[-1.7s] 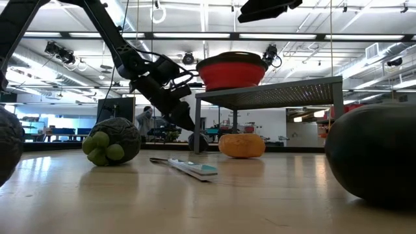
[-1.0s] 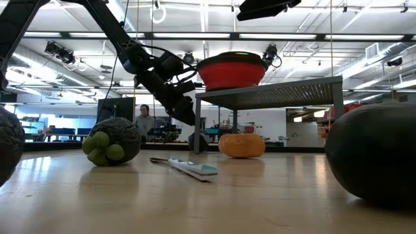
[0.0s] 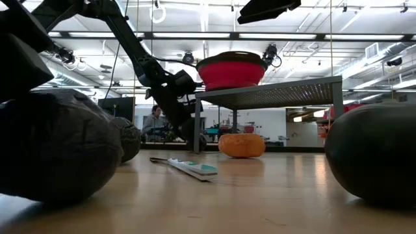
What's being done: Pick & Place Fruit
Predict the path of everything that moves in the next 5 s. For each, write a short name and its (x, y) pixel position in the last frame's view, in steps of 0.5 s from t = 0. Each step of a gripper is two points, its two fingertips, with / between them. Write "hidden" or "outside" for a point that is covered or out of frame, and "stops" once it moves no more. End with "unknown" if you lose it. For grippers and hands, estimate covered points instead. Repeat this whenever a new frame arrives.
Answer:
small dark round fruit: (197, 142) (197, 142) (184, 128) (179, 82) (202, 48) hidden hidden hidden hidden hidden hidden
wrinkled black avocado: (55, 147) (42, 149) (37, 150) stops
robot's left gripper: (193, 146)/(201, 149) (194, 146)/(200, 148) (184, 132)/(190, 134) (173, 82)/(182, 84) (205, 49)/(212, 44) (216, 57)/(225, 52) (215, 58)/(225, 52) (194, 48)/(203, 40) (170, 73)/(176, 59) (156, 89)/(155, 81) (142, 113)/(143, 105)
robot's right gripper: (242, 14)/(239, 21) (242, 14)/(239, 21) (243, 16)/(240, 22) (243, 15)/(240, 22) (245, 19)/(241, 25) (245, 17)/(241, 24) (245, 17)/(241, 24) (247, 21)/(242, 26) (246, 19)/(242, 25) (249, 25)/(242, 26) (256, 34)/(248, 34)

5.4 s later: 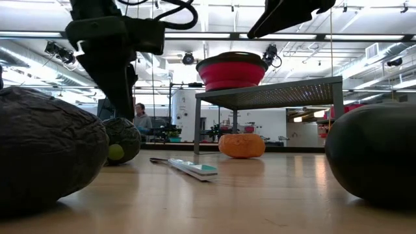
mangosteen with green cap: (112, 142) (108, 141) (107, 141) (130, 114) (168, 70) (206, 26) (215, 15) (216, 12) (216, 12) (216, 12) (221, 19)
robot's left gripper: (130, 119)/(125, 115) (117, 140)/(106, 141) (115, 142)/(106, 147) (114, 141)/(109, 142) (175, 70)/(174, 76) (213, 11)/(216, 26) (217, 4)/(220, 19) (218, 3)/(221, 19) (217, 2)/(220, 19) (219, 2)/(222, 17) outside/(226, 8)
robot's right gripper: (257, 34)/(249, 36) (256, 33)/(248, 34) (255, 33)/(248, 34) (255, 33)/(247, 34) (250, 25)/(243, 28) outside/(237, 9) outside/(228, 3) outside/(218, 11) (210, 4)/(221, 17) (212, 7)/(220, 16) (215, 16)/(225, 21)

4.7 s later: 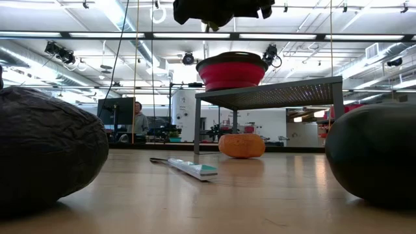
mangosteen with green cap: (216, 12) (225, 23) (238, 32) (243, 42) (246, 52) (244, 58) hidden hidden hidden hidden hidden
robot's left gripper: outside/(223, 14) outside/(226, 9) (207, 12)/(225, 18) (209, 55)/(224, 56) (207, 54)/(220, 40) (205, 69)/(218, 64) (206, 74)/(217, 69) (205, 80)/(214, 78) (204, 80)/(214, 77) (204, 80)/(214, 77) (207, 78)/(216, 71)
robot's right gripper: (212, 7)/(221, 16) (218, 19)/(228, 23) (231, 33)/(243, 29) (236, 37)/(246, 36) (235, 48)/(244, 52) (229, 60)/(238, 63) (228, 61)/(239, 64) (227, 44)/(240, 47) (225, 59)/(236, 62) (231, 31)/(239, 40) outside/(245, 16)

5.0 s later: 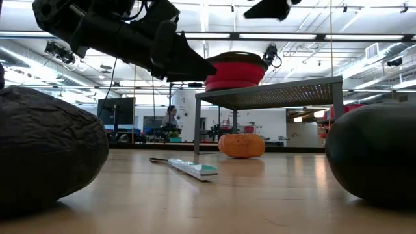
orange tangerine: (242, 146) (242, 146) (242, 146) (242, 146) (243, 146) (242, 146) (245, 129) (248, 93) (251, 76) (254, 70) (255, 67)
robot's left gripper: (207, 78)/(216, 71) (211, 89)/(221, 84) (237, 113)/(249, 117) (235, 137)/(248, 140) (233, 143)/(247, 149) (233, 146)/(243, 151) (233, 142)/(240, 148) (244, 89)/(250, 96) (243, 70)/(251, 79) (245, 67)/(253, 75) (246, 66)/(254, 74)
robot's right gripper: outside/(245, 16) outside/(262, 17) outside/(262, 15) outside/(266, 6) outside/(266, 6) outside/(266, 6) outside/(268, 9) (269, 5)/(266, 21) (260, 46)/(257, 47) (260, 64)/(256, 60) (259, 71)/(255, 66)

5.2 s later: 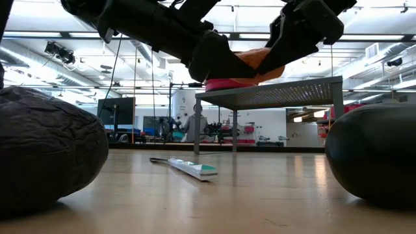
orange tangerine: (255, 66) (254, 63) (253, 60) (253, 52) (254, 35) (255, 18) (248, 39) hidden hidden hidden hidden
robot's left gripper: (247, 63)/(255, 71) (246, 63)/(256, 71) (248, 60)/(261, 64) (228, 28)/(246, 34) (226, 61)/(240, 68) (235, 68)/(247, 67) (233, 72)/(243, 74) (234, 75)/(245, 74) (233, 76)/(243, 76) (231, 79)/(242, 79) (235, 76)/(245, 74)
robot's right gripper: (259, 71)/(255, 67) (258, 70)/(255, 67) (257, 70)/(255, 67) (254, 64)/(254, 61) (261, 34)/(269, 26) (250, 22)/(258, 20) (244, 45)/(252, 44) (240, 48)/(249, 49) (236, 28)/(246, 33) (244, 9)/(247, 24) outside/(270, 13)

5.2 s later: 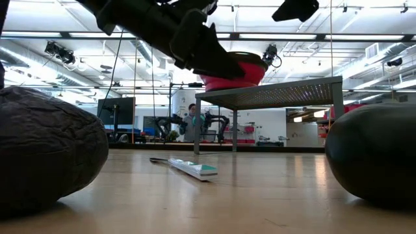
smooth dark green fruit: (386, 155) (386, 155) (386, 155) (386, 155) (386, 155) (377, 144) (369, 132) (335, 110) (285, 81) (235, 52) (221, 46)
robot's left gripper: (235, 77)/(244, 74) (230, 82)/(237, 80) (222, 75)/(238, 62) (210, 64)/(230, 39) (205, 58)/(225, 29) (205, 59)/(225, 30) (204, 59)/(225, 30) (201, 54)/(220, 19) (205, 58)/(227, 36) (209, 66)/(231, 54) (212, 74)/(235, 66)
robot's right gripper: outside/(276, 17) outside/(289, 20) outside/(325, 19) outside/(321, 82) outside/(324, 113) outside/(324, 143) (405, 159)/(332, 146) outside/(280, 12) outside (220, 15)/(227, 18) (214, 50)/(223, 51)

